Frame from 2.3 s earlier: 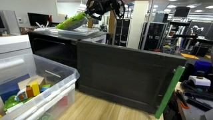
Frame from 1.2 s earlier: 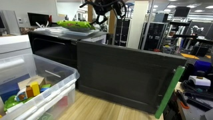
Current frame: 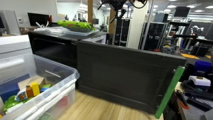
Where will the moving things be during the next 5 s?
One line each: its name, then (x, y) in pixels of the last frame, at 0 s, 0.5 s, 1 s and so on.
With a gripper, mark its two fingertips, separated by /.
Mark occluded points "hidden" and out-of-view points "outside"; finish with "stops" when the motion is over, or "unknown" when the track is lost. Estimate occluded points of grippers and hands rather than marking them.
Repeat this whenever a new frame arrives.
black microwave door with green handle: (127, 77) (127, 77) (127, 77) (127, 77) (127, 77) (127, 77) (127, 76) (125, 74) (122, 70) (117, 66) (111, 64)
black robot gripper: (98, 9)/(110, 23) (125, 13)/(131, 9) (132, 9)/(137, 6) (128, 16)/(132, 12) (124, 23)/(127, 19) (125, 36)/(127, 30) (132, 54)/(137, 51) (140, 66)/(147, 71) (142, 71)/(148, 77) (132, 67)/(139, 63) (119, 61)/(126, 59)

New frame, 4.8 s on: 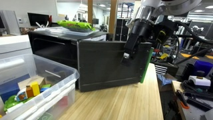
black microwave door with green handle: (113, 64) (106, 63) (99, 61) (95, 60) (86, 57) (85, 57) (85, 56) (83, 55) (82, 54) stops
black microwave: (71, 56) (71, 56) (71, 56) (71, 55) (70, 53) stops
black robot gripper: (124, 63)/(131, 59) (110, 58)/(118, 60) (103, 52)/(112, 56) (98, 50)/(110, 55) (91, 49)/(103, 55) (100, 53)/(111, 57) (105, 51)/(116, 55) (100, 45)/(110, 51) (100, 44)/(110, 51) (102, 37)/(114, 49) (91, 25)/(105, 40)

